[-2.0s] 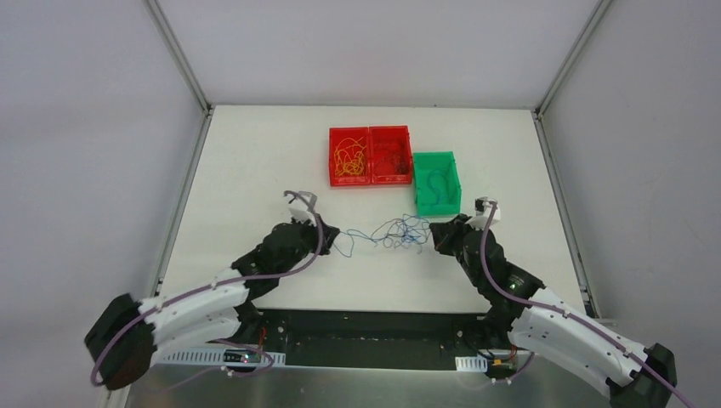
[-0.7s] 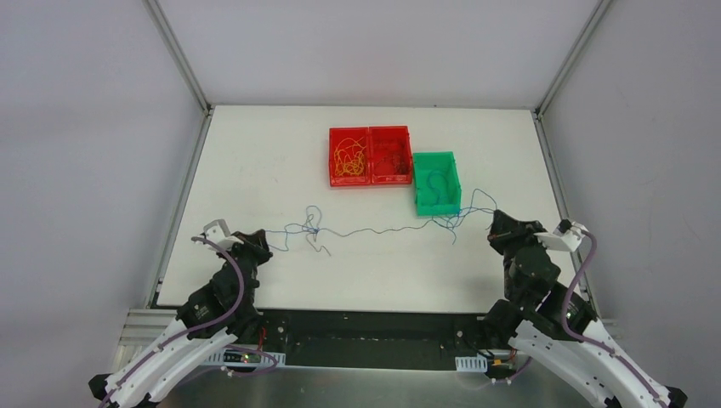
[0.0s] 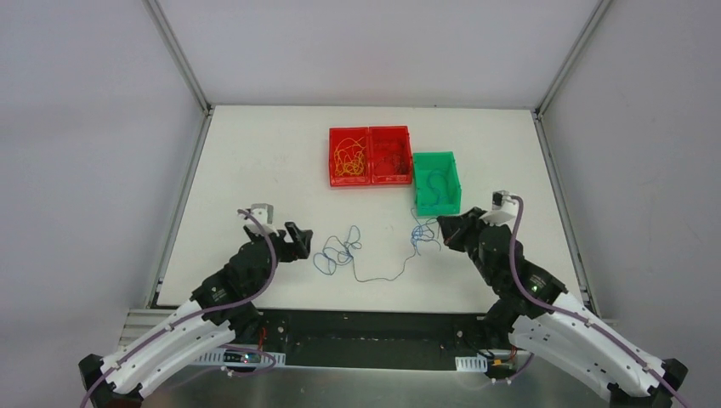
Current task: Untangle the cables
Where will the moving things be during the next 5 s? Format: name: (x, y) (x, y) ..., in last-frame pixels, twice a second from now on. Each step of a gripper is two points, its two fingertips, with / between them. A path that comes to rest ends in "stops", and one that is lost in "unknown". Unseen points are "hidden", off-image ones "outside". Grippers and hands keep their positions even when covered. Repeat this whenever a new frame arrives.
short blue cable: (424, 233) (408, 227) (396, 229) (392, 245) (375, 250) (359, 265) (361, 267) (364, 261) (395, 251) (430, 222) (444, 210)
thin black cable: (389, 256) (383, 248) (377, 242) (370, 239) (363, 245) (360, 246) (361, 245) (359, 244) (338, 235) (327, 234) (327, 234)
robot's left gripper: (285, 229)/(310, 229) (344, 232)/(364, 250) (385, 238)/(398, 255) (384, 238)/(384, 238) (375, 249)/(375, 249) (369, 250)/(369, 251) (371, 251)/(372, 252) (373, 250)/(373, 251) (340, 229)/(340, 229) (323, 229)/(323, 229) (322, 229)/(323, 229)
robot's right gripper: (441, 217)/(441, 217) (420, 210)/(420, 210) (415, 208)/(415, 208) (418, 223)/(437, 228) (390, 252)/(408, 249) (389, 264)/(404, 255) (371, 286)/(383, 267) (352, 271)/(354, 266) (387, 246)/(387, 246) (413, 224)/(413, 224) (438, 175)/(438, 175)

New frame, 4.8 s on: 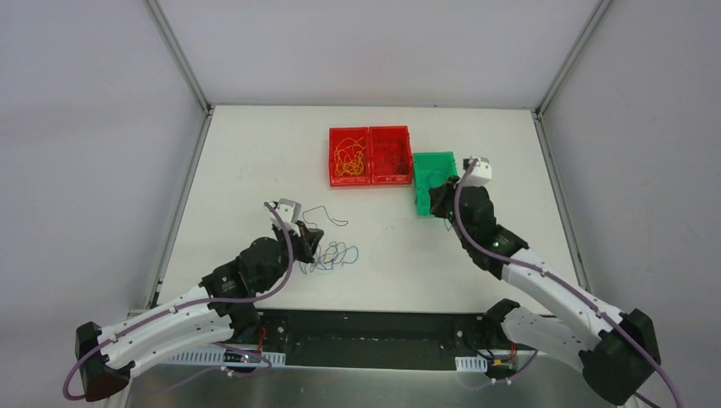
long blue cable: (329, 258) (329, 258) (329, 258) (329, 258) (328, 253) (341, 259) (373, 250) (396, 239) (398, 245) (399, 248) (395, 252)
short blue cable: (444, 210) hidden hidden (446, 175) stops
thin black cable: (327, 234) (327, 234) (328, 234) (332, 234) (338, 223) (354, 224) (357, 217) (387, 216) (399, 222) (395, 226) (387, 232)
green bin: (436, 184) (436, 184) (438, 181) (443, 174) stops
robot's left gripper: (322, 229)/(323, 229) (323, 230)/(323, 230) (324, 230)/(324, 230) (330, 233)/(330, 233) (342, 212)/(342, 213) (365, 210)/(365, 210) (330, 184)/(337, 185) (332, 213)/(356, 227) (370, 225)/(384, 247) (376, 224)/(388, 245) (388, 234)/(393, 247)
robot's right gripper: (431, 189)/(431, 189) (437, 176)/(437, 176) (431, 178)/(448, 185) (405, 185)/(430, 189) (355, 268)/(369, 251) (338, 248)/(340, 246) (361, 218)/(361, 218) (393, 187)/(393, 187) (405, 198)/(405, 198) (394, 217)/(394, 217) (389, 226)/(389, 226)

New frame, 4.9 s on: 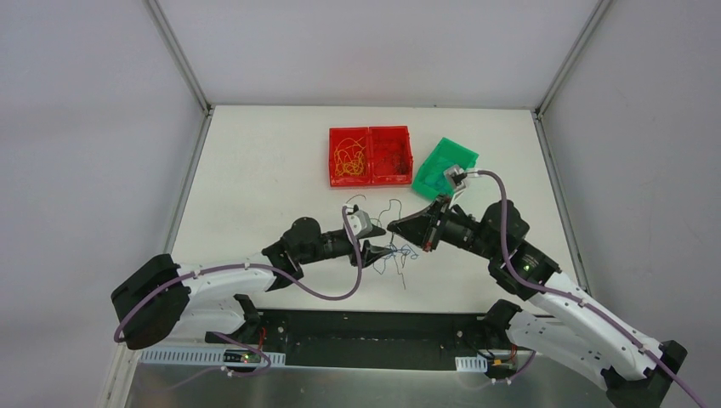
long blue cable: (395, 252) (391, 250) (385, 233) (377, 221) (381, 229) (370, 229) (357, 231) (350, 240) (350, 240) (351, 239) (356, 235)
thin black cable: (386, 232) (388, 230) (403, 220) (429, 213) (450, 211) (471, 222) (475, 232) (444, 239) (431, 235) (419, 230) (417, 233)
robot's left gripper: (387, 232)/(393, 248) (391, 242)/(393, 248) (387, 228)/(388, 228) (369, 204)/(369, 204) (347, 206)/(347, 206) (301, 197)/(301, 197) (237, 209)/(237, 209) (247, 205)/(247, 205) (302, 195)/(303, 195) stops
robot's right gripper: (388, 225)/(388, 225) (393, 227)/(393, 227) (413, 219)/(413, 219) (473, 204)/(473, 204) (486, 199)/(486, 199) (523, 203)/(523, 203) (561, 221)/(561, 221) (501, 199)/(511, 211) (412, 203)/(439, 203) (363, 251)/(380, 234) (353, 245)/(359, 238)

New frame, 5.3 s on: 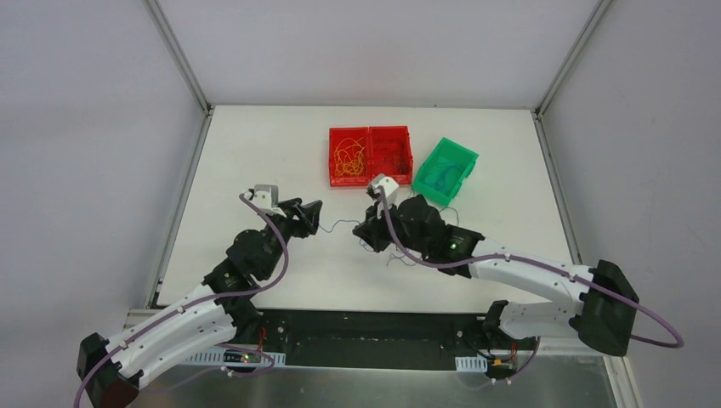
long blue cable: (358, 232) (364, 196) (360, 193) (352, 203) (348, 207) (347, 215) (349, 216) (340, 210) (337, 212) (345, 220) (350, 226)
thin black cable: (417, 234) (400, 227) (392, 225) (390, 228) (386, 229) (388, 229) (385, 229) (376, 227) (372, 227) (374, 231) (374, 233)
robot's left gripper: (301, 196)/(320, 199) (314, 199)/(341, 212) (329, 203)/(352, 220) (347, 213)/(353, 219) (352, 213)/(354, 216) (355, 217)/(356, 217) (355, 215)/(355, 216) (343, 208)/(343, 208) (350, 217)/(350, 217) (354, 229)/(355, 230) (348, 229)/(349, 230)
robot's right gripper: (354, 229)/(354, 229) (374, 168)/(374, 168) (364, 169)/(364, 169) (353, 177)/(353, 177) (349, 181)/(349, 181) (325, 178)/(325, 178) (351, 194)/(381, 191) (384, 223)/(407, 215) (354, 247)/(371, 228) (353, 250)/(366, 231) (351, 259)/(364, 238)

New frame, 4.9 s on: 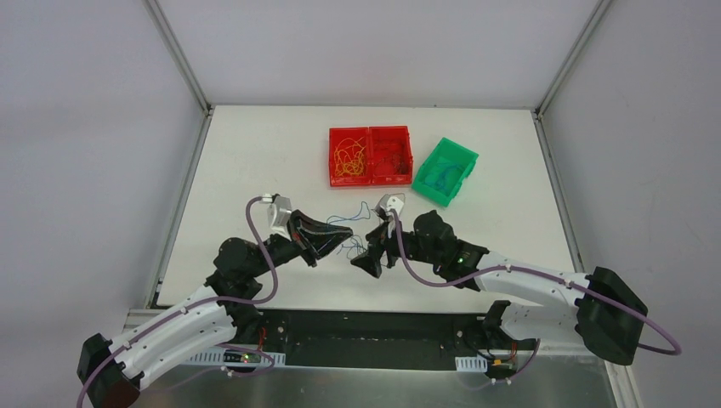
long blue cable: (350, 225) (346, 225) (336, 220) (326, 214) (315, 209) (260, 203) (273, 209) (330, 197) (388, 178) (455, 150) (450, 150)
thin black cable: (375, 233) (371, 233) (369, 233) (366, 232) (362, 230) (444, 221) (460, 220) (454, 219) (475, 219) (491, 221) (493, 222)
robot's left gripper: (351, 230)/(351, 230) (347, 229)/(347, 229) (334, 222)/(335, 222) (334, 220)/(335, 221) (320, 214)/(320, 214) (273, 200)/(273, 200) (278, 203)/(279, 203) (333, 195)/(333, 195) (393, 175)/(393, 175) (452, 146)/(452, 146) (444, 142)/(445, 142)
robot's right gripper: (351, 260)/(364, 238) (349, 260)/(361, 243) (345, 268)/(357, 249) (335, 258)/(343, 246) (341, 250)/(341, 250) (418, 200)/(418, 200) (449, 199)/(449, 199) (435, 199)/(435, 199) (462, 197)/(462, 197) (479, 199)/(479, 199) (482, 199)/(482, 199)

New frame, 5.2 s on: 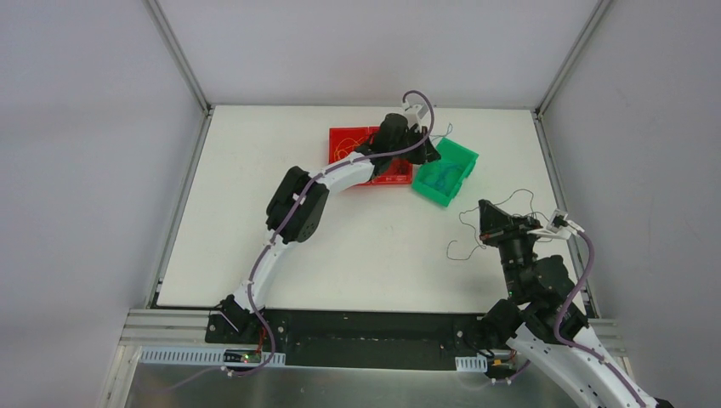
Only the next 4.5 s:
long blue cable: (440, 152) (442, 152) (462, 145) (454, 155) (455, 156) (441, 170) (438, 172) (436, 175) stops
robot's left gripper: (442, 155)/(442, 155) (446, 151)/(447, 151) (464, 139)/(465, 139) (459, 151)/(459, 151) (460, 151)/(460, 151) (449, 165)/(449, 165) (442, 165)/(442, 165) (448, 178)/(449, 179) (437, 175)/(444, 177) (434, 142)/(452, 148)

